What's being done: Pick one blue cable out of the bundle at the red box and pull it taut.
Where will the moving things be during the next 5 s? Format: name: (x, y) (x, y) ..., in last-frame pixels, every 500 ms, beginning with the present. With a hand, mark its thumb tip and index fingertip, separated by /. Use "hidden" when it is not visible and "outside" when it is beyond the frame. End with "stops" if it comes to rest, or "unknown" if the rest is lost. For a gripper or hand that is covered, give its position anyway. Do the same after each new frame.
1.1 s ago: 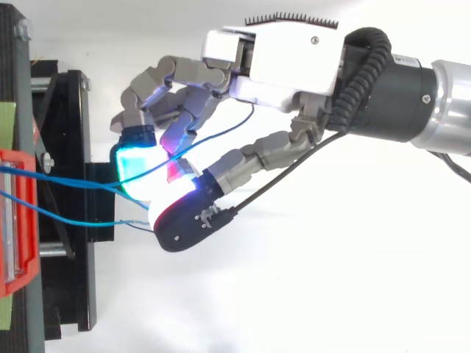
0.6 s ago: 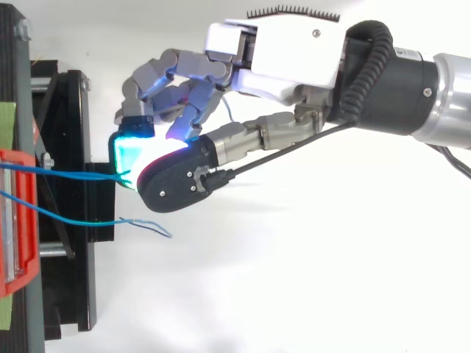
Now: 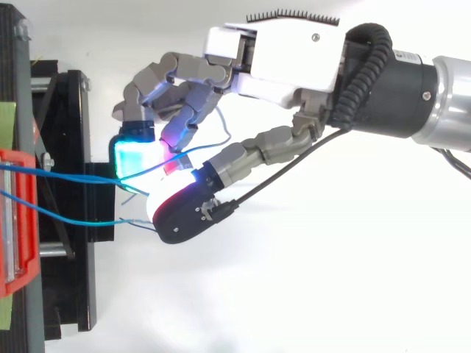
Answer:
blue cable: (125, 179) (127, 175) (124, 184) (125, 188) (125, 191) (126, 194) (127, 194) (128, 193) (131, 188) (138, 167) (147, 139)
five-fingered robot hand: (156, 225)/(134, 187) (143, 206)/(135, 187) (130, 181)/(134, 186) (136, 198)/(135, 187) (139, 206)/(135, 189) (146, 218)/(137, 192) (149, 223)/(137, 193) (147, 221)/(137, 192) (151, 217)/(143, 187) (173, 192)/(168, 164) (199, 154)/(198, 129)

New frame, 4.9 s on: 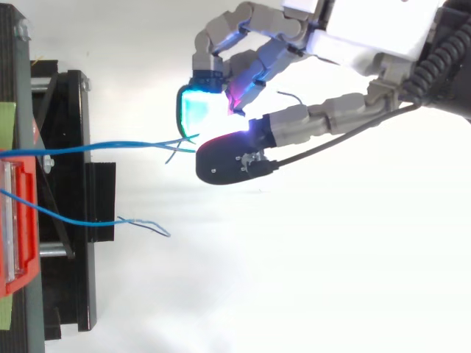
blue cable: (149, 145) (141, 115) (137, 103) stops
five-fingered robot hand: (199, 163)/(197, 138) (198, 121)/(199, 97) (196, 104)/(197, 81) (193, 104)/(192, 80) (190, 104)/(187, 80) stops

